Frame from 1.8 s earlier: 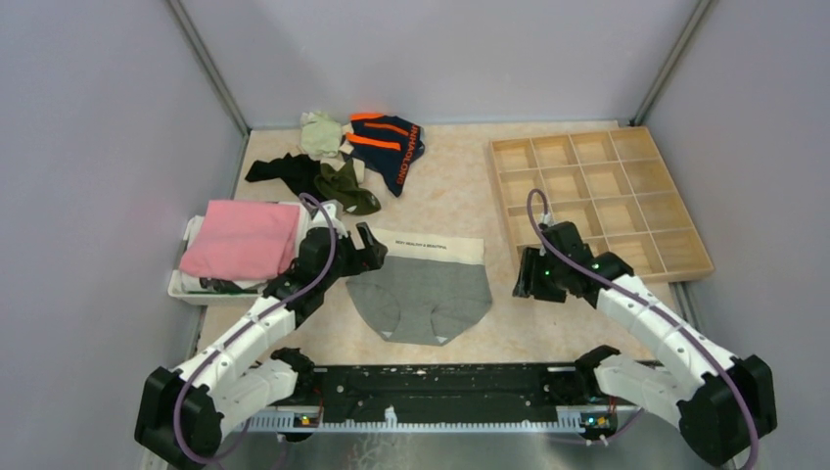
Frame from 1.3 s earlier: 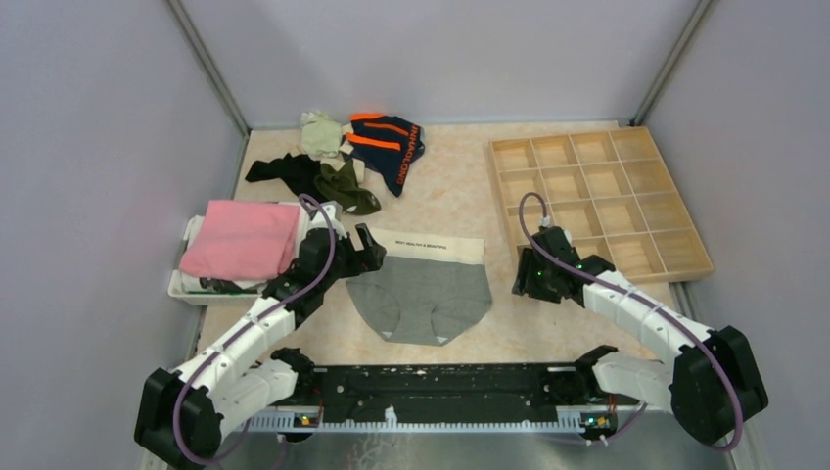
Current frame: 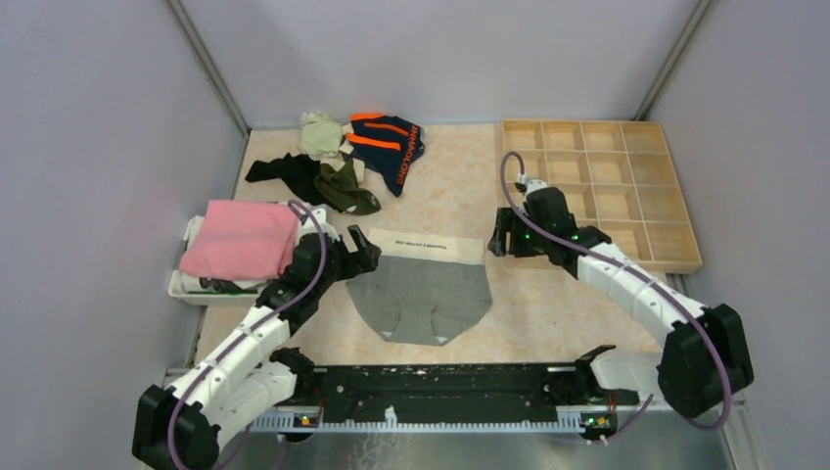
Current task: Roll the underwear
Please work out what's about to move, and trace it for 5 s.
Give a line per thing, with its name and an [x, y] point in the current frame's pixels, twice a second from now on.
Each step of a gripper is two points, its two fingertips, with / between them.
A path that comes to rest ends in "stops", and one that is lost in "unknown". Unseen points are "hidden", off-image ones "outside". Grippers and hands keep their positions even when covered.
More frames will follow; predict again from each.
grey underwear with cream waistband: [421, 286] [421, 286] [421, 286] [421, 286] [422, 286] [423, 286] [423, 286] [423, 286] [423, 286] [426, 286] [442, 286]
robot's left gripper: [346, 257]/[377, 249] [355, 262]/[385, 259] [359, 264]/[389, 262] [364, 266]/[393, 266] [402, 285]/[432, 295] [475, 299]/[504, 315] [480, 302]/[502, 317] [483, 304]/[497, 314] [486, 307]/[492, 311] [486, 309]/[486, 309] [510, 318]/[510, 318]
robot's right gripper: [489, 246]/[512, 245] [480, 243]/[498, 242] [478, 248]/[491, 247] [479, 244]/[481, 244] [486, 254]/[486, 254] [486, 255]/[486, 255] [486, 256]/[486, 256] [486, 256]/[486, 256] [487, 257]/[487, 257] [490, 253]/[490, 253] [509, 248]/[510, 248]

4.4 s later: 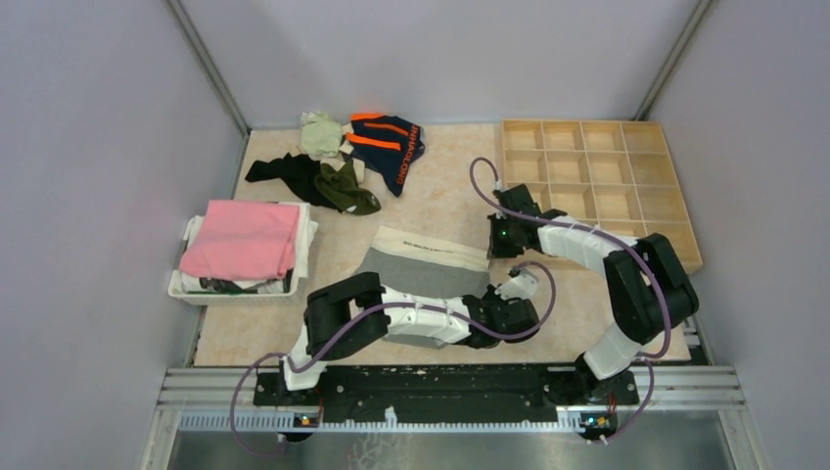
grey underwear with cream waistband: [424, 286] [440, 286] [453, 289] [448, 288] [439, 286] [435, 284] stops
robot's left gripper: [487, 307]/[487, 307] [508, 317]/[508, 317] [513, 308]/[513, 308] [472, 285]/[472, 285] [431, 278]/[431, 278] [409, 274]/[409, 274] [400, 274]/[400, 274] [396, 274]/[396, 274] [377, 265]/[398, 266] [382, 256]/[407, 258] [383, 261]/[407, 265]
robot's right gripper: [489, 256]/[490, 256] [507, 247]/[507, 247] [516, 250]/[517, 250] [488, 236]/[488, 236] [463, 227]/[463, 227] [447, 223]/[448, 223] [442, 227]/[442, 227] [435, 227]/[439, 227] [443, 214]/[461, 215] [472, 241]/[493, 242] [472, 265]/[492, 264]

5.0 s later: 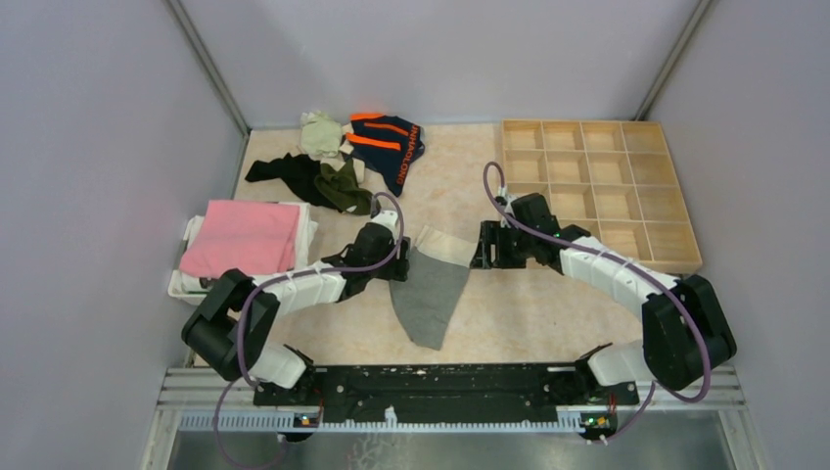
grey underwear with cream waistband: [432, 283] [432, 283] [432, 283] [432, 284] [435, 291] stops
robot's left gripper: [383, 261]/[407, 266] [388, 263]/[408, 267] [391, 270]/[407, 272] [396, 275]/[401, 276] [402, 291]/[402, 291] stops
robot's right gripper: [471, 265]/[491, 265] [467, 272]/[486, 270] [464, 271]/[483, 269] [464, 270]/[482, 268] [447, 246]/[466, 246] [409, 236]/[426, 235] [404, 250]/[420, 247] [404, 253]/[420, 250] [404, 253]/[417, 250] [409, 252]/[415, 250] [409, 249]/[410, 249]

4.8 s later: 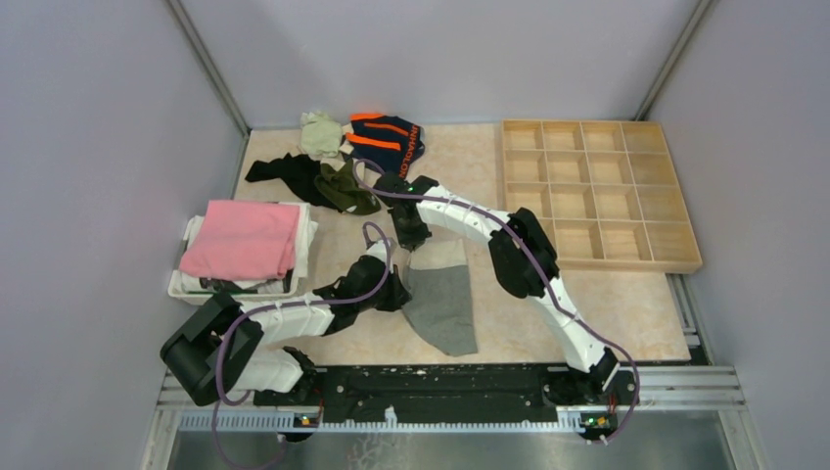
grey underwear with cream waistband: [438, 296] [429, 292] [421, 290] [423, 294] stops
robot's left gripper: [409, 296]/[409, 296] [393, 284]/[393, 284] [400, 276]/[400, 276] [420, 289]/[420, 289] [425, 293]/[425, 293] [430, 296]/[431, 296] [429, 288]/[442, 295] [427, 283]/[429, 284] [412, 292]/[412, 292] stops
robot's right gripper: [411, 250]/[412, 250] [415, 242]/[415, 242] [425, 230]/[426, 230] [438, 238]/[438, 238] [441, 241]/[442, 241] [444, 242]/[447, 242] [449, 230]/[459, 231] [447, 237]/[449, 237] [433, 279]/[433, 279] [446, 291]/[446, 291] [444, 281]/[444, 281]

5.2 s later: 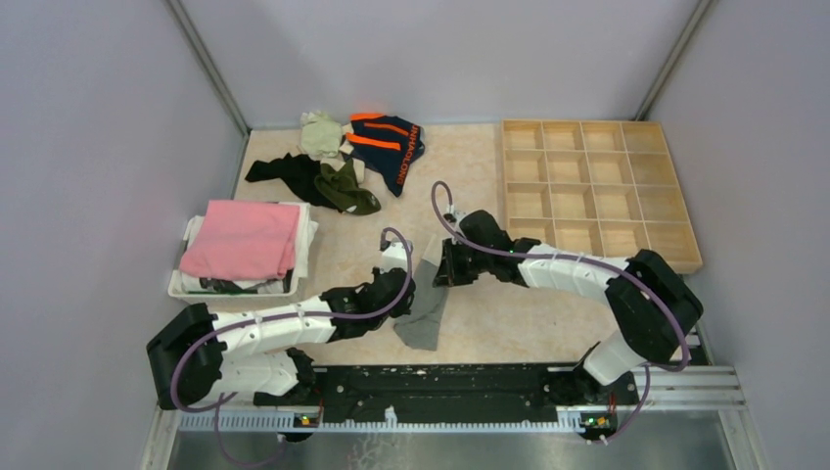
robot's left gripper: [405, 290]/[405, 290] [403, 292]/[403, 292] [421, 304]/[421, 304] [455, 328]/[455, 328] [451, 329]/[451, 329] [428, 327]/[428, 327] [398, 300]/[398, 300] [413, 272]/[413, 272] [410, 256]/[410, 256] [398, 269]/[401, 270] [407, 257]/[407, 257]
robot's right gripper: [433, 284]/[434, 284] [441, 298]/[441, 298] [424, 245]/[424, 245] [413, 251]/[413, 251] [417, 249]/[417, 249] [444, 238]/[444, 238] [468, 255]/[468, 255] [466, 302]/[466, 302] [472, 310]/[473, 310] [467, 294]/[478, 292] [452, 306]/[454, 306]

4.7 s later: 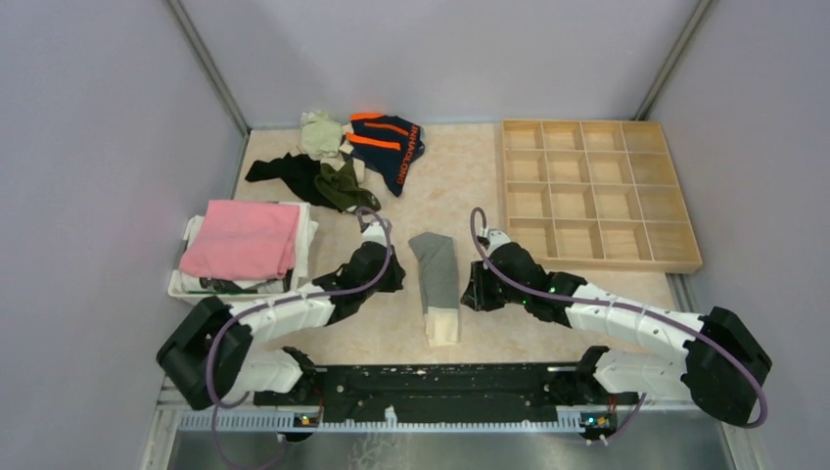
robot's left gripper: [401, 271]/[403, 271] [410, 249]/[410, 249] [420, 245]/[420, 245] [422, 234]/[422, 234] [422, 228]/[422, 228] [422, 207]/[422, 207] [398, 291]/[409, 289] [405, 326]/[423, 323] [415, 332]/[429, 329] [425, 337]/[432, 335] [434, 333]/[434, 333]
robot's right gripper: [463, 299]/[468, 298] [445, 314]/[446, 313] [443, 315]/[443, 315] [439, 318]/[439, 318] [438, 321]/[438, 321] [433, 304]/[437, 302] [464, 295]/[484, 290] [479, 292]/[508, 287] [481, 298]/[507, 293] stops

